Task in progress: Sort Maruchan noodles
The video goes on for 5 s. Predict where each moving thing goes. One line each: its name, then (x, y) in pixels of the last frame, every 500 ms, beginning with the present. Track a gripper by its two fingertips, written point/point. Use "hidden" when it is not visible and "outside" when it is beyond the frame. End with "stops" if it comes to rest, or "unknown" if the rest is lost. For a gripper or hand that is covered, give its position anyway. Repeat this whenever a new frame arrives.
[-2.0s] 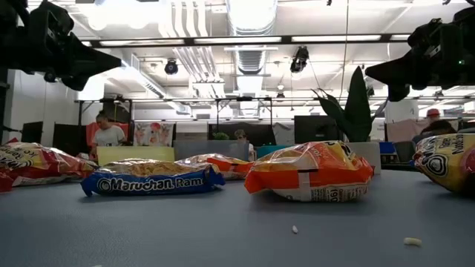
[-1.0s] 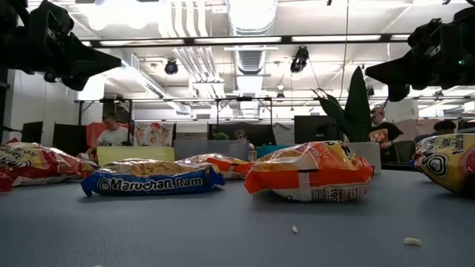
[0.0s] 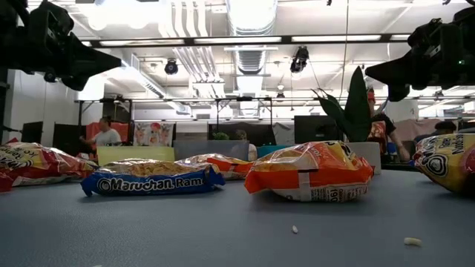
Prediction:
robot's left gripper: (121, 64)/(121, 64) (121, 64)/(121, 64) (121, 64)/(121, 64) (121, 64)/(121, 64) (121, 64)/(121, 64) (121, 64)/(121, 64) (121, 62)/(121, 62) (109, 8)/(109, 8) outside outside outside
robot's right gripper: (363, 85)/(363, 85) (363, 85)/(363, 85) (363, 85)/(363, 85) (363, 85)/(363, 85) (363, 85)/(363, 85) (363, 85)/(363, 85) (360, 85)/(360, 85) (355, 92)/(355, 92) (345, 91)/(345, 91) (325, 92)/(325, 92) (319, 63)/(319, 63)

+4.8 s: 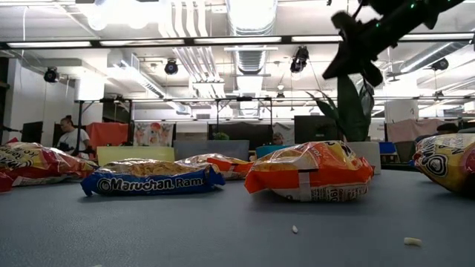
robot's left gripper: outside outside (192, 34)/(192, 34) (185, 82)/(185, 82) (199, 100)/(199, 100) (200, 111)/(200, 111) (190, 115)/(190, 115) (192, 117)/(192, 117) (192, 122)/(192, 122) (231, 106)/(231, 106) (265, 122)/(265, 122)
robot's right gripper: (321, 76)/(321, 76) (314, 31)/(314, 31) (321, 1)/(321, 1) (384, 80)/(384, 80) (368, 76)/(368, 76) (355, 86)/(355, 86) (371, 93)/(372, 94) (378, 90)/(389, 102) (378, 103)/(391, 114) (371, 129)/(390, 143) (356, 132)/(376, 148)

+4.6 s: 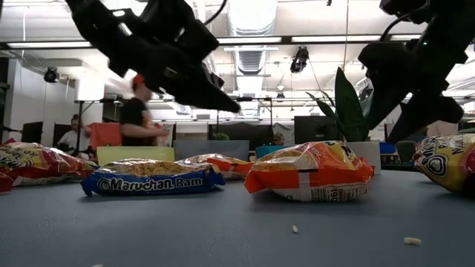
blue and yellow noodle packet: hidden hidden hidden (325, 170) (326, 166) (327, 164) (327, 163) (324, 161) (321, 158) (319, 152) (316, 144)
robot's left gripper: (240, 110)/(240, 110) (267, 123)/(267, 123) (272, 128)/(272, 128) (275, 155)/(275, 155) (279, 184)/(279, 184) (275, 191)/(275, 191) (275, 191)/(275, 191) (275, 190)/(275, 190) (278, 187)/(278, 187) (278, 184)/(278, 184) (265, 150)/(265, 150)
robot's right gripper: (370, 130)/(389, 143) (356, 137)/(376, 151) (351, 142)/(372, 156) (342, 139)/(361, 150) (349, 145)/(372, 159) (333, 141)/(359, 165) (328, 136)/(349, 164) (313, 148)/(335, 172) (315, 143)/(327, 158) (318, 147)/(324, 154) (316, 131)/(318, 134)

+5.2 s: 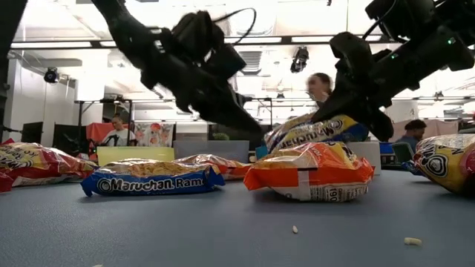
blue and yellow noodle packet: (315, 136) (293, 111) (260, 85) (234, 72) (234, 111) (241, 125) (240, 137) (239, 139) (232, 145) stops
robot's left gripper: (259, 127)/(259, 127) (219, 61)/(219, 61) (181, 33)/(181, 33) (164, 29)/(164, 29) (165, 34)/(165, 34) (165, 34)/(165, 34) (165, 34)/(165, 34) (166, 34)/(166, 34) (166, 34)/(166, 34) (166, 34)/(166, 34) (181, 51)/(181, 51)
robot's right gripper: (314, 122)/(315, 124) (287, 73)/(288, 75) (260, 54)/(262, 55) (231, 60)/(233, 60) (234, 99)/(236, 99) (239, 112)/(240, 113) (237, 126)/(239, 126) (236, 126)/(239, 126) (234, 125)/(239, 125) (237, 94)/(242, 95) (241, 47)/(245, 50)

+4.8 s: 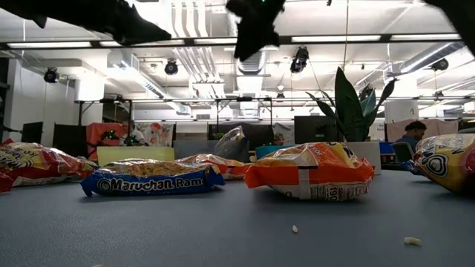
blue and yellow noodle packet: (232, 146) (232, 146) (232, 146) (230, 150) (225, 157) (223, 159) stops
robot's left gripper: (172, 39)/(172, 39) (193, 63)/(193, 63) (216, 114)/(216, 114) (219, 141)/(219, 141) (211, 148)/(211, 148) (208, 151)/(208, 151) (218, 98)/(218, 98) (187, 98)/(187, 98) (177, 121)/(177, 121) (180, 139)/(180, 137) (183, 141)/(185, 143)
robot's right gripper: (235, 58)/(239, 60) (263, 35)/(265, 40) (289, 30)/(289, 34) (293, 29)/(293, 32) (290, 38)/(290, 40) (287, 44)/(286, 46) (285, 47)/(285, 50) (284, 51)/(284, 53) stops

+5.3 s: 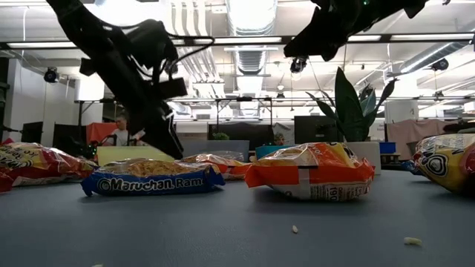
orange noodle packet: (212, 168) (220, 166) (218, 162) (177, 133) (137, 105) (127, 111) (124, 126) (122, 140) (119, 145) stops
robot's left gripper: (181, 152)/(180, 158) (184, 171)/(181, 175) (185, 171)/(185, 172) (192, 95)/(192, 95) (126, 76)/(126, 76) (116, 107)/(116, 107) (122, 116)/(122, 116) (121, 124)/(122, 125) (112, 129)/(116, 133) (123, 114)/(132, 119) (127, 117)/(135, 118)
robot's right gripper: (284, 52)/(284, 54) (285, 55)/(285, 57) (285, 56)/(285, 58) (286, 57)/(286, 59) (286, 57)/(286, 59) (286, 57)/(286, 60) (287, 59)/(287, 61) (289, 64)/(289, 66) (289, 65)/(289, 67) (289, 65)/(289, 67) (288, 58)/(288, 60)

